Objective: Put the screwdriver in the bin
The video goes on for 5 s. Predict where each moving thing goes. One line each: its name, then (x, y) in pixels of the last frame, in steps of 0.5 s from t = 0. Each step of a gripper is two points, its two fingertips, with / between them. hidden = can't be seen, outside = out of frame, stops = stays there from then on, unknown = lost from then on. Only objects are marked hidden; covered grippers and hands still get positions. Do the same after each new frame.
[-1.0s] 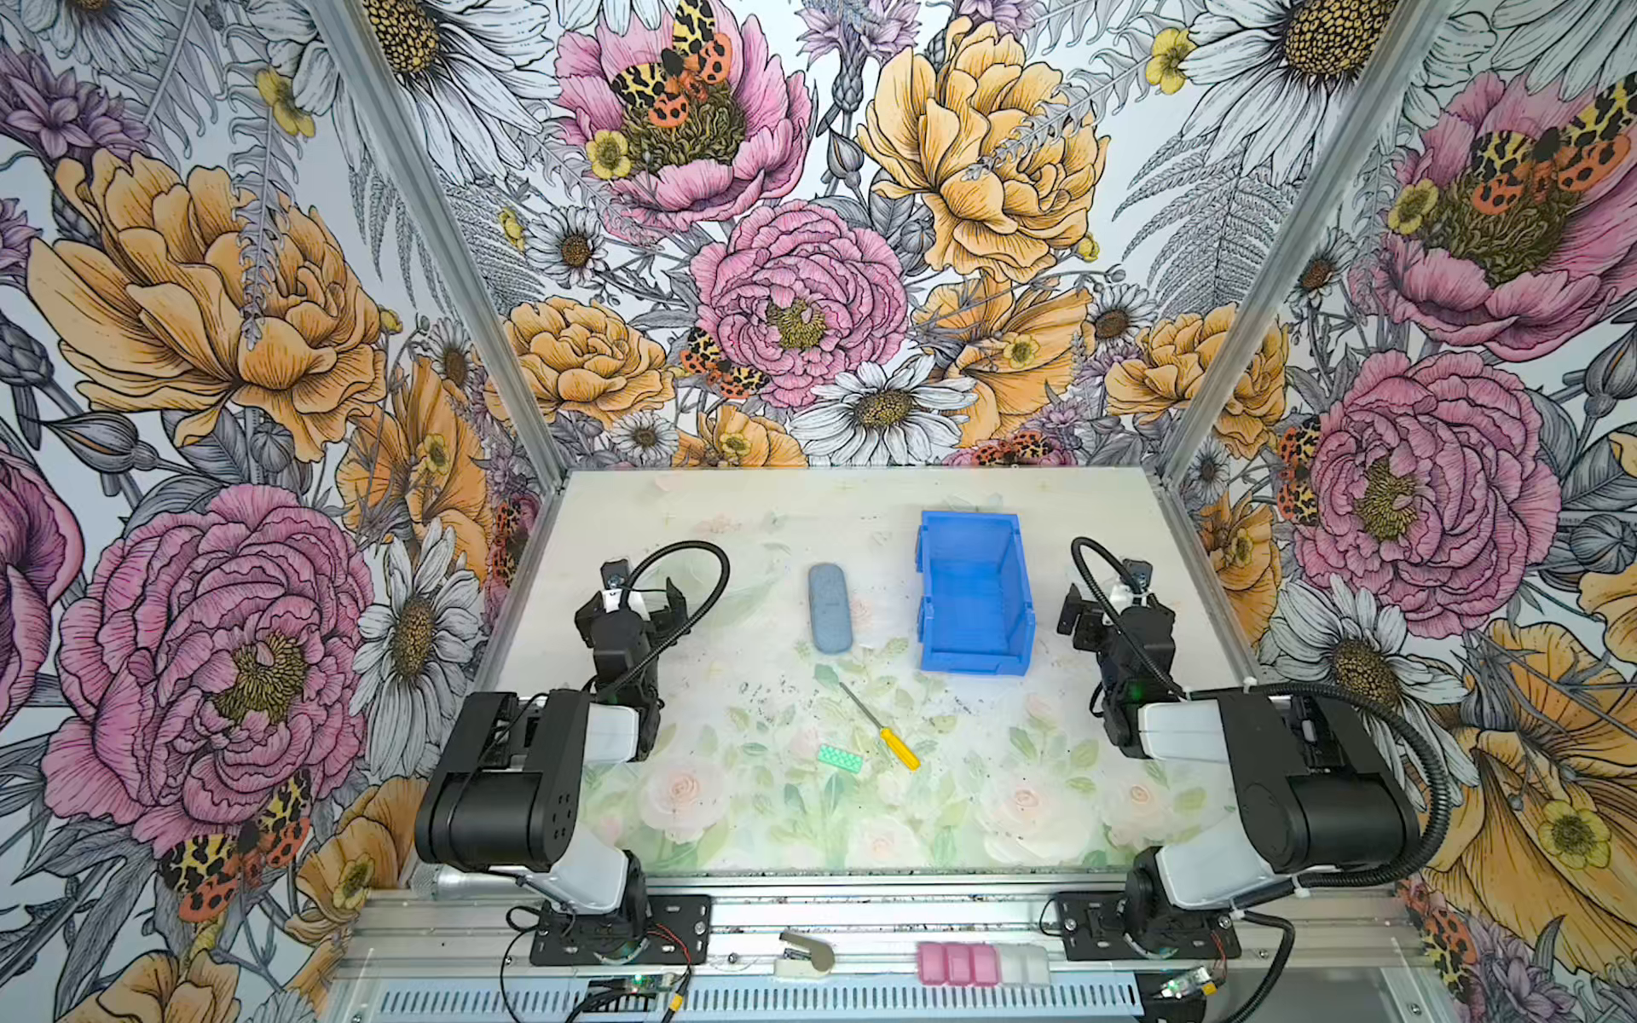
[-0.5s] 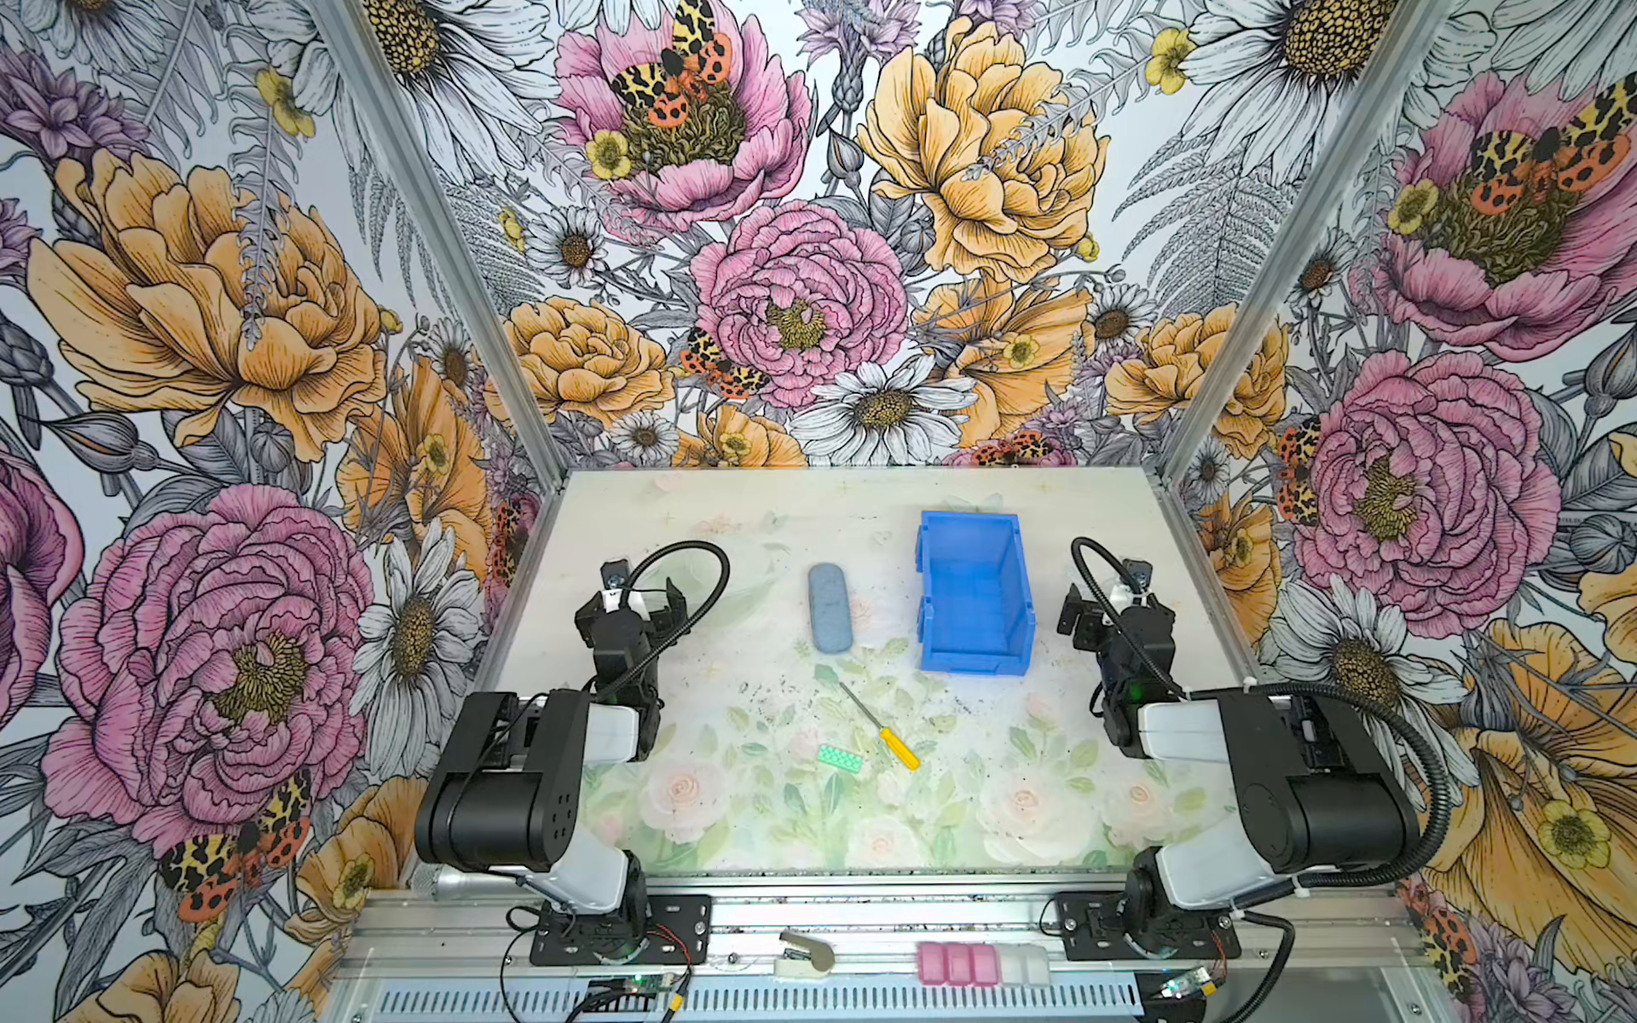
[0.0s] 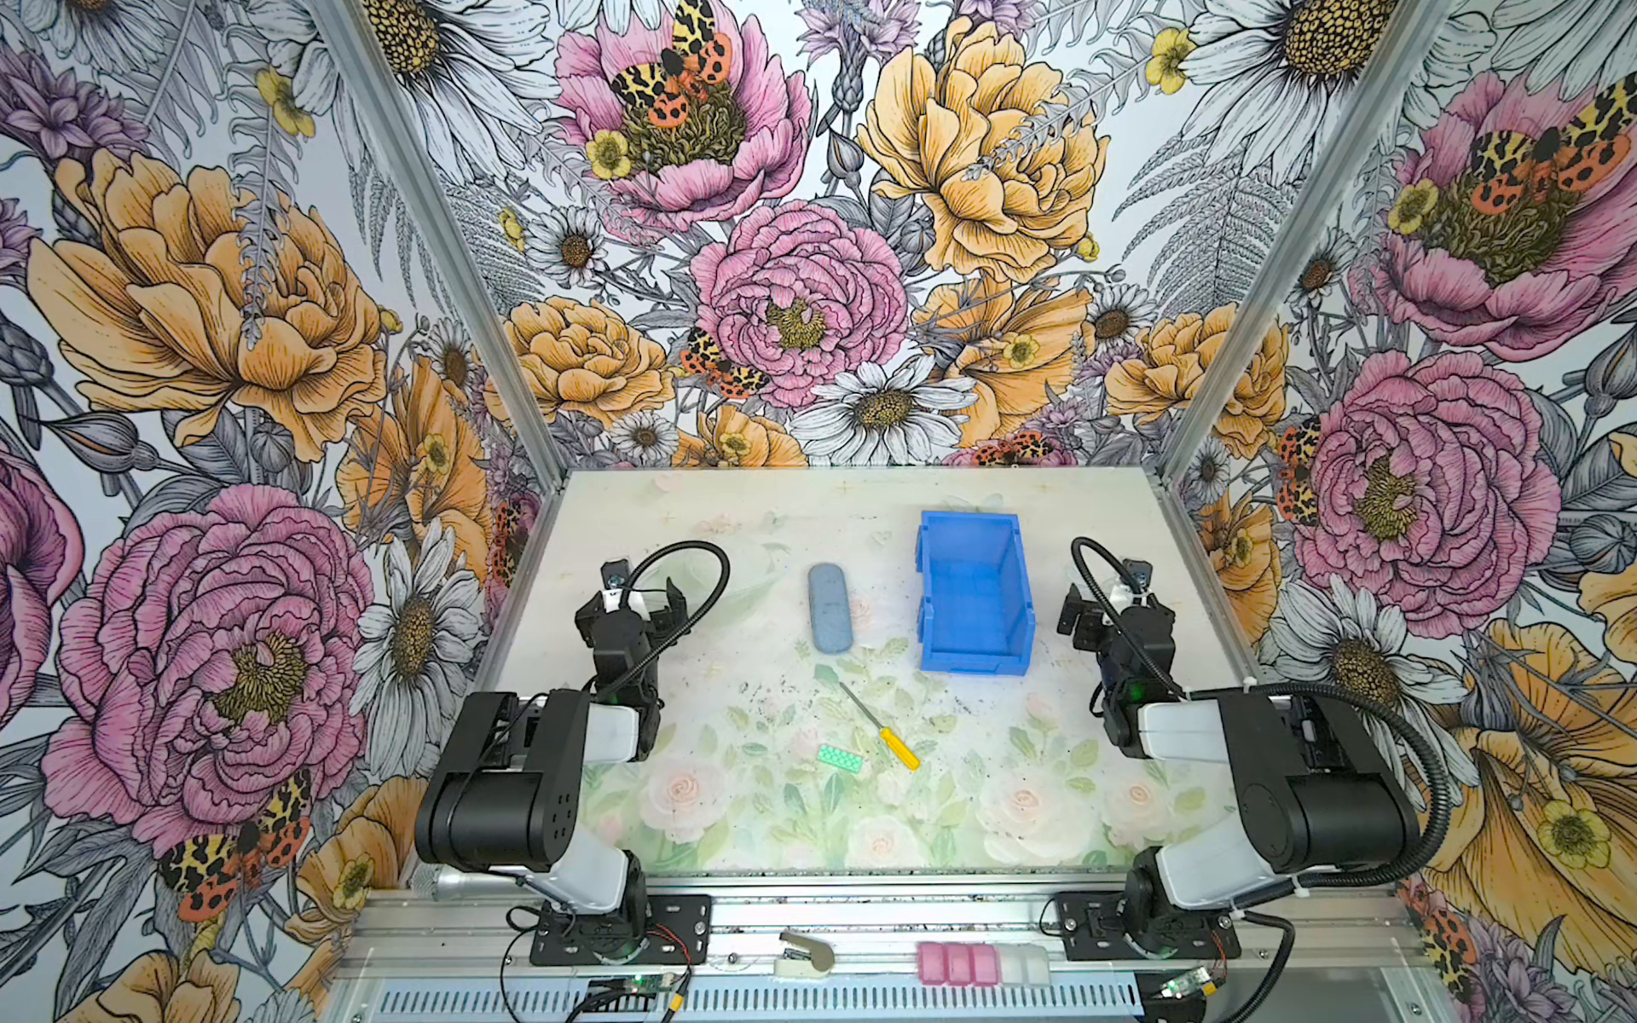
yellow-handled screwdriver: (880, 724) (880, 724) (880, 724) (880, 724) (880, 724) (880, 724) (880, 724) (880, 724) (880, 724) (884, 719) (896, 689)
left gripper: (604, 588)/(668, 581) (606, 588)/(670, 581) (601, 583)/(665, 573) (633, 574)/(681, 577) (706, 578)/(728, 605) (764, 600)/(791, 615) (781, 610)/(812, 625) (767, 606)/(798, 618) (752, 601)/(783, 611) (755, 603)/(785, 612) (772, 610)/(801, 618)
right gripper: (1072, 586)/(1125, 586) (1072, 586)/(1125, 586) (1077, 583)/(1131, 583) (1062, 575)/(1102, 568) (994, 607)/(1005, 575) (924, 664)/(925, 623) (899, 710)/(905, 676) (890, 738)/(915, 713) (886, 757)/(912, 736) (894, 749)/(910, 737) (906, 718)/(921, 706)

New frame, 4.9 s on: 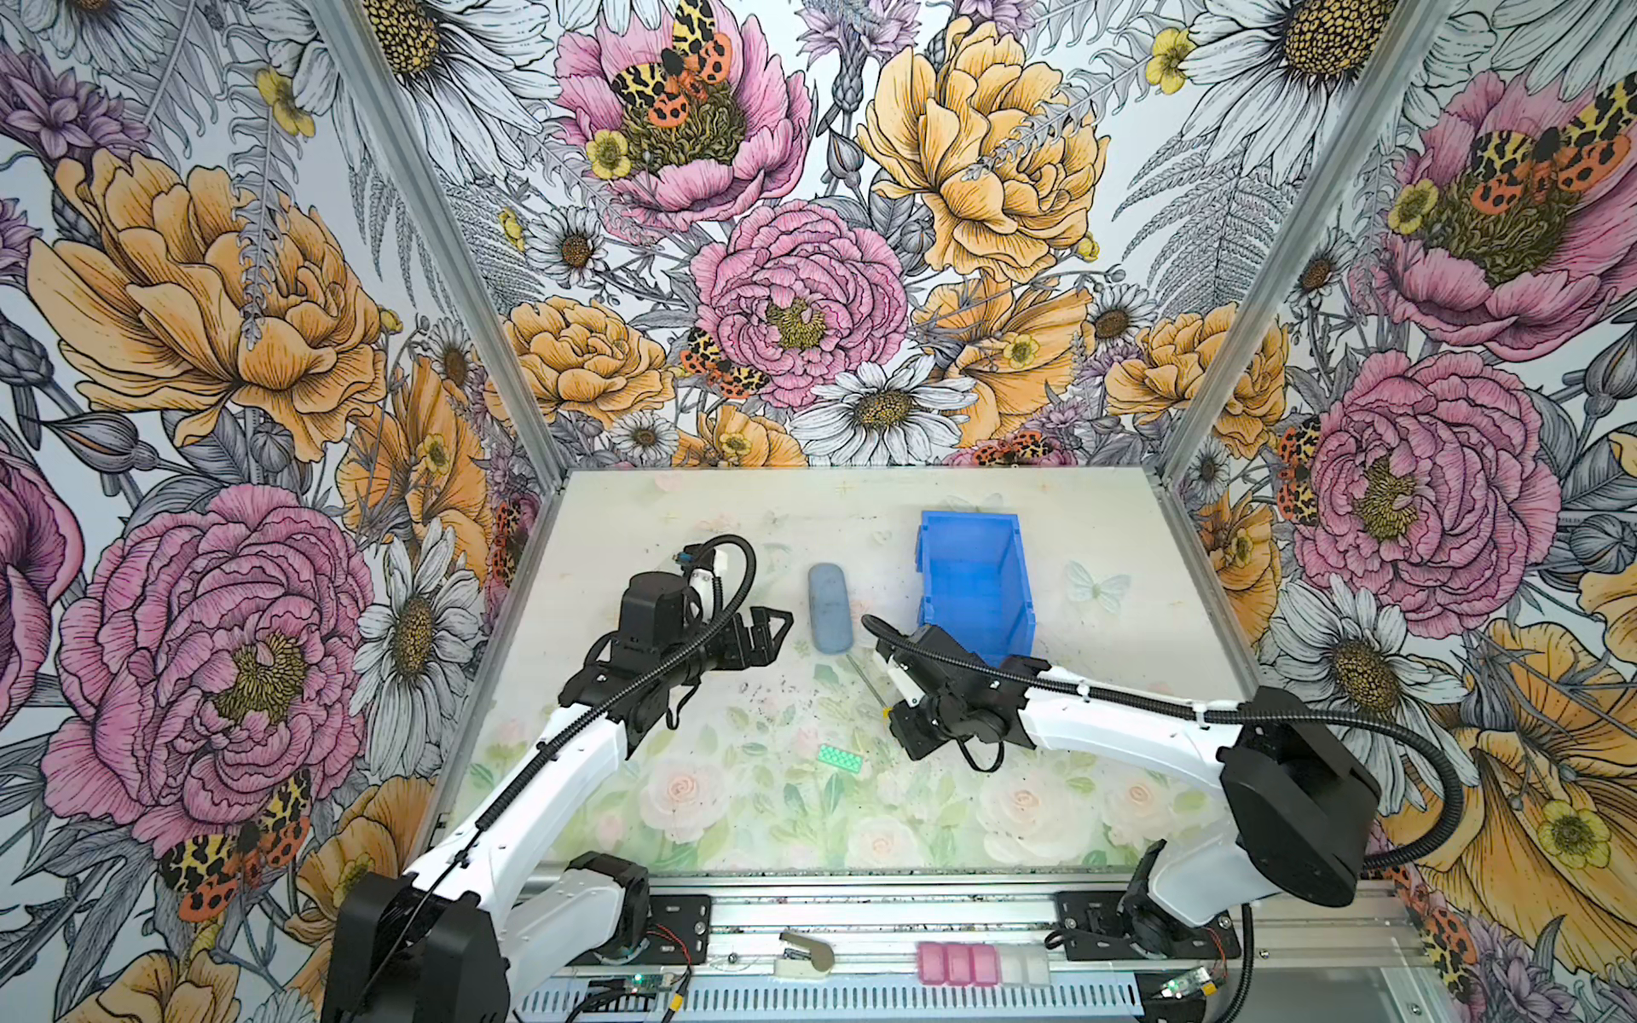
yellow-handled screwdriver: (890, 701) (922, 643) (955, 586) (978, 572) (986, 575) (984, 582) (974, 593) (941, 608) stops
left gripper: (765, 609)/(793, 616) (803, 616)/(832, 625) (842, 623)/(872, 633) (850, 626)/(879, 636) (853, 627)/(881, 637) (853, 627)/(881, 635) (846, 618)/(872, 626) (826, 610)/(851, 616) (778, 598)/(800, 600) (673, 580)/(714, 571) (611, 578)/(668, 568)
right gripper: (900, 729)/(916, 716) (927, 671)/(942, 663) (953, 614)/(969, 611) (973, 601)/(989, 598) (981, 603)/(996, 600) (975, 608)/(992, 607) (962, 609)/(994, 611) (963, 596)/(997, 591) (987, 602)/(1006, 571) (1070, 612)/(1100, 576) (1092, 593)/(1143, 596)

